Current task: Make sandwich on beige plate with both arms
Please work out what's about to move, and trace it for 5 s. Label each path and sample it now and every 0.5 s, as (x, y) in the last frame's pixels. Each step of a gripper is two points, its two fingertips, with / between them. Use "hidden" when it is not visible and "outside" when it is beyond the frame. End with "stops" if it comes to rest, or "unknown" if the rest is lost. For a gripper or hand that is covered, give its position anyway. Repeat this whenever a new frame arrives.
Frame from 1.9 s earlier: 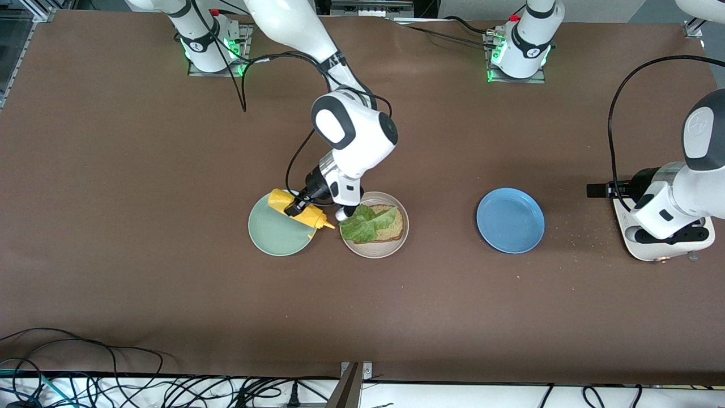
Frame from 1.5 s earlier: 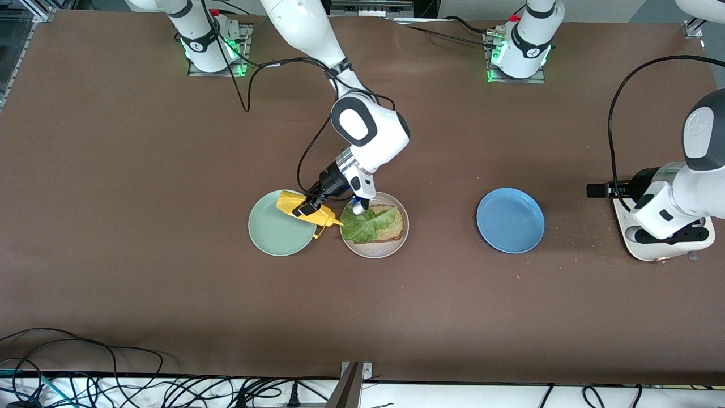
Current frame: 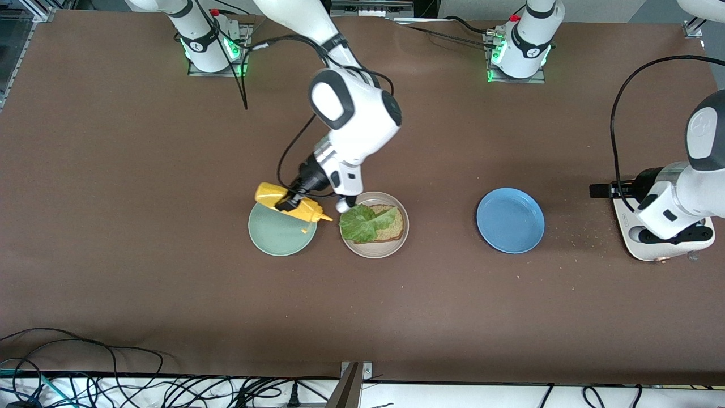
yellow mustard bottle: (291, 204) (210, 204) (140, 214) (106, 210) (111, 201) (128, 200) (142, 206) (149, 207) stops
bread slice: hidden hidden (697, 198) (697, 196) (697, 194) (697, 194) (699, 194) (698, 194) (699, 192) (671, 186) (595, 187)
robot's left gripper: (592, 189)/(632, 187) (634, 186)/(677, 181) (677, 174)/(721, 171) (688, 184)/outside (705, 185)/outside (695, 184)/outside (708, 183)/(716, 182) (708, 184)/(711, 184) (723, 178)/outside (711, 173)/(714, 172) (629, 178)/(631, 178)
robot's right gripper: (276, 209)/(277, 206) (198, 207)/(201, 203) (130, 216)/(133, 211) (112, 214)/(114, 210) (134, 204)/(135, 200) (144, 206)/(145, 203) (158, 211)/(159, 208) (163, 213)/(163, 210) (160, 221)/(165, 203) (155, 226)/(163, 198) (134, 227)/(144, 198)

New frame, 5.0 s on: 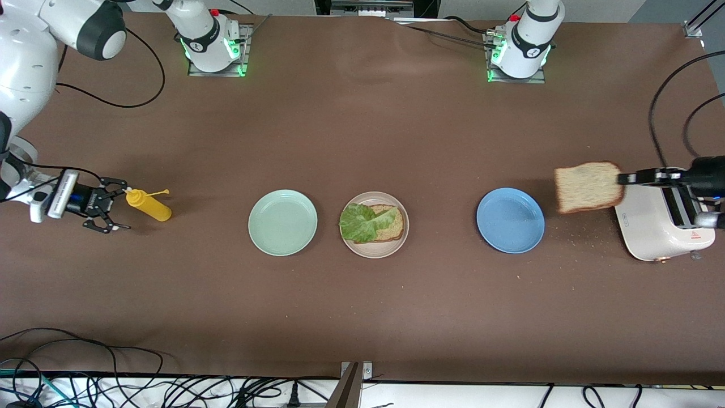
bread slice: (589, 187) (510, 196) (471, 206) (432, 216) (400, 223) (384, 224) (377, 224) (376, 224) (375, 225) (380, 226) (384, 227)
robot's left gripper: (621, 178)/(623, 179) (535, 194)/(536, 194) (492, 201)/(492, 202) (450, 214)/(450, 214) (419, 216)/(420, 217) (405, 216)/(406, 216) (397, 215)/(397, 215) (395, 215)/(396, 215) (392, 214)/(392, 215) (393, 217)/(401, 219) (395, 216)/(410, 220)
robot's right gripper: (132, 226)/(142, 197) (68, 228)/(79, 196) (23, 223)/(37, 192) (37, 227)/(53, 201) stops

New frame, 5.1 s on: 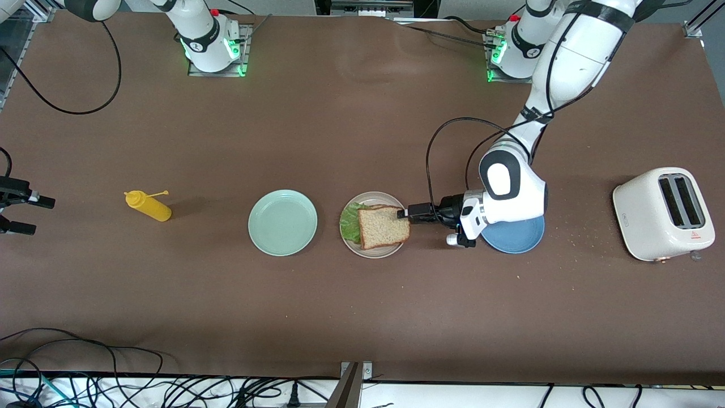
robot's left gripper: (397, 215)/(412, 219) (415, 216)/(437, 220) (451, 217)/(477, 218) (507, 204)/(538, 205) (538, 197)/(573, 195) (567, 193)/(604, 192) (595, 180)/(634, 182) (620, 161)/(665, 162) (612, 126)/(658, 131) (618, 115)/(665, 123) (615, 121)/(661, 129)
robot's right gripper: (37, 229)/(55, 205) (22, 209)/(53, 193) (5, 189)/(49, 180) (0, 160)/(49, 155) (6, 153)/(55, 148) (11, 151)/(62, 146) (17, 159)/(66, 154) (2, 148)/(52, 142) (8, 133)/(58, 132) (10, 118)/(60, 122) outside/(43, 121)

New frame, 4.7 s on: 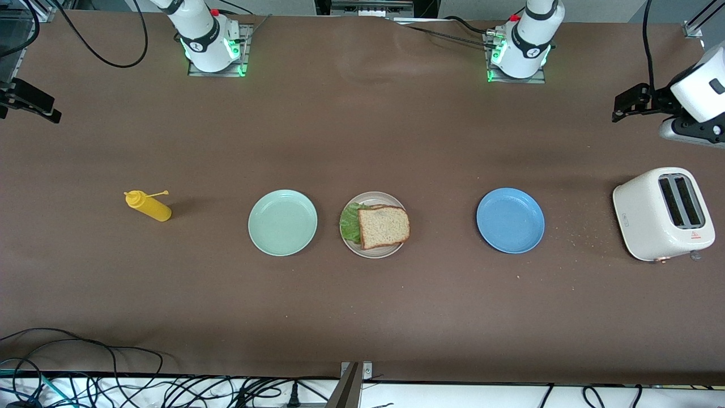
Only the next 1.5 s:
robot's left gripper: (615, 118)/(661, 126) (613, 127)/(659, 135) (610, 139)/(656, 143) (610, 140)/(656, 145)
robot's right gripper: (6, 114)/(56, 119) outside/(36, 123) outside/(33, 130) outside/(33, 132)

